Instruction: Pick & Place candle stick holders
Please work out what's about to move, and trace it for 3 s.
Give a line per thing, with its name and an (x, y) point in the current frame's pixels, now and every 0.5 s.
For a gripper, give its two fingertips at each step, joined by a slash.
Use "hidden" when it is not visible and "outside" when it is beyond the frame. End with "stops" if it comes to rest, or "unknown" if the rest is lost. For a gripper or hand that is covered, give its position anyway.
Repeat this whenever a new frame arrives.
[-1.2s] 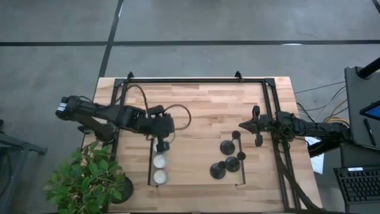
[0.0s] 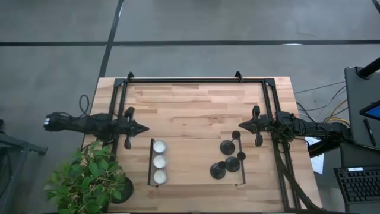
robot's left gripper: (150, 130)/(150, 130) (147, 121)/(147, 121) (146, 116)/(146, 116) stops

